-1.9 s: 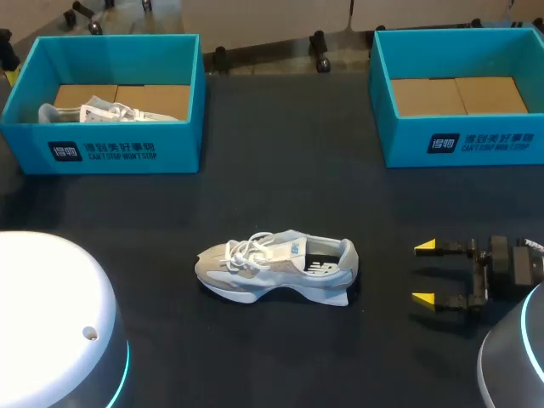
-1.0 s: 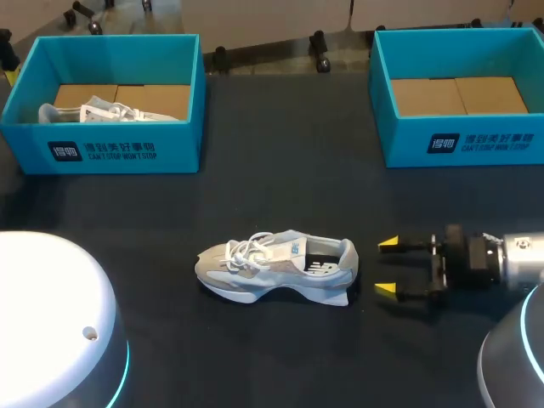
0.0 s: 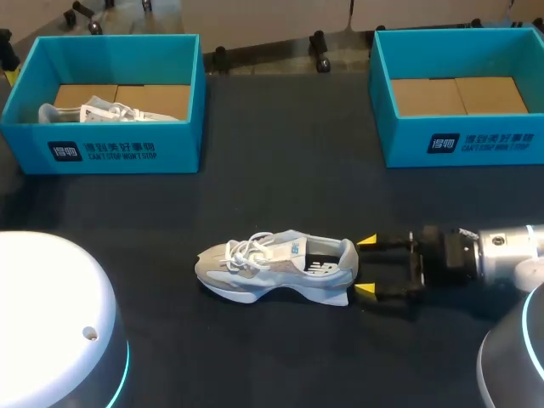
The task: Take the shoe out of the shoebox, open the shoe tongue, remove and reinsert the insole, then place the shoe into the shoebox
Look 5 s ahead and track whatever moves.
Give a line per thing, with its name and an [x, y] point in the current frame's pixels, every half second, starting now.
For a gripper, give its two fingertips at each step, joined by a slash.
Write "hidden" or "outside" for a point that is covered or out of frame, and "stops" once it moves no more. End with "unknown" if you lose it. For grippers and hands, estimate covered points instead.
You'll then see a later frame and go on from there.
robot's right gripper: [356, 287]/[358, 250] [347, 287]/[348, 250] [340, 290]/[341, 253] [335, 291]/[335, 253] [334, 290]/[334, 250] [335, 287]/[335, 248] [329, 287]/[328, 250] [322, 289]/[319, 252] [320, 288]/[317, 250] stops

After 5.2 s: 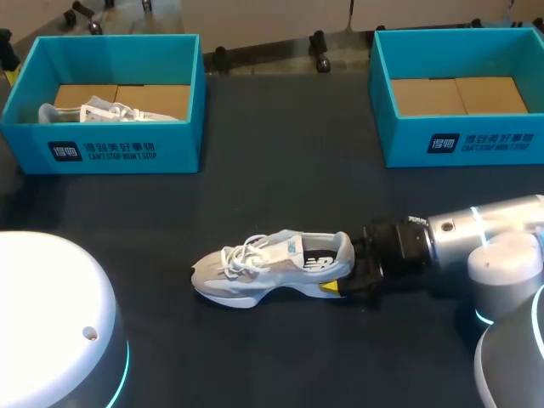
robot's left gripper: [10, 82]/outside [14, 98]/outside [20, 115]/outside [18, 134]/outside [16, 150]/[2, 182] [11, 181]/[25, 209] [30, 216]/[71, 232] [41, 217]/[90, 226] [92, 236]/[143, 240] [160, 243]/[214, 246] [169, 240]/[223, 243]

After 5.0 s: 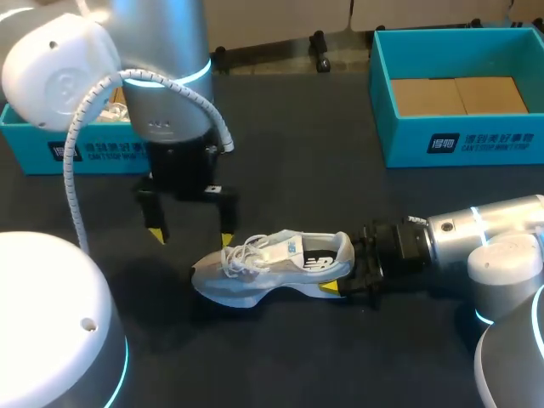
robot's left gripper: [169, 240]/[223, 243] [220, 240]/[273, 239] [263, 239]/[313, 237] [280, 239]/[318, 240] [287, 240]/[308, 241] [276, 240]/[307, 244] [280, 243]/[310, 247] [273, 243]/[307, 251] [269, 247]/[300, 256] [273, 249]/[291, 254] [276, 246]/[282, 248]

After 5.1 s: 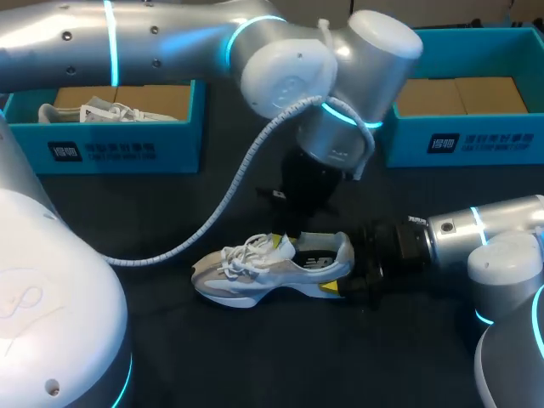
robot's left gripper: [275, 245]/[277, 245] [253, 234]/[255, 234] [239, 233]/[241, 233] [210, 245]/[213, 245] [194, 241]/[214, 242] [193, 219]/[220, 221] [227, 217]/[241, 223] [251, 215]/[251, 216] [265, 206]/[266, 207] [289, 220]/[289, 220] [295, 223]/[295, 223]

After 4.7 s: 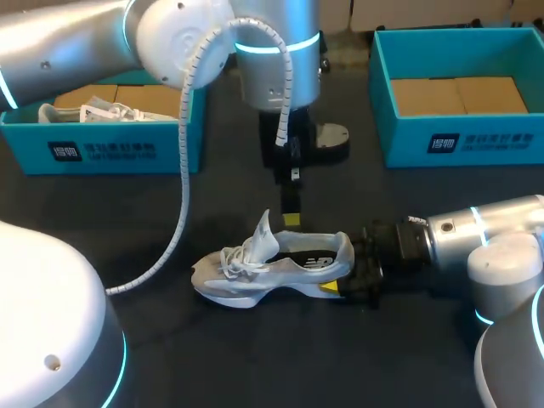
robot's left gripper: [293, 224]/[293, 224] [295, 223]/[295, 223] [303, 237]/[303, 238] [299, 250]/[299, 250] [297, 259]/[297, 260] [288, 267]/[288, 268] [284, 273]/[284, 274] [291, 270]/[290, 278] [295, 265]/[293, 280] [297, 261]/[297, 274] [301, 261]/[301, 263]

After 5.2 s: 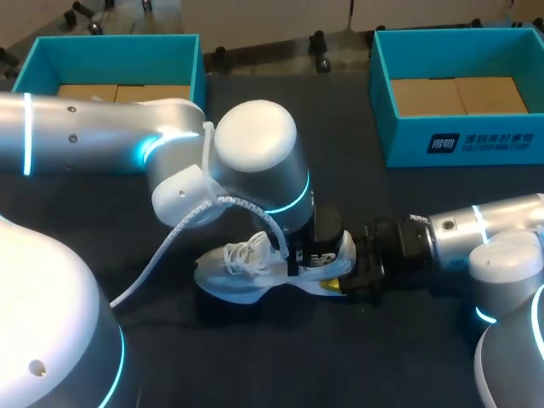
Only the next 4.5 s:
black and blue insole: [286, 263] [287, 258] [289, 253] [290, 250] [291, 248] [294, 247] [295, 249] stops
robot's left gripper: [302, 259]/[302, 261] [300, 250]/[300, 251] [296, 241]/[296, 242] [297, 238]/[297, 239] [284, 237]/[284, 238] [290, 238]/[290, 242] [298, 230]/[298, 247] [303, 239]/[303, 257] [307, 247]/[307, 264] [315, 254]/[316, 268]

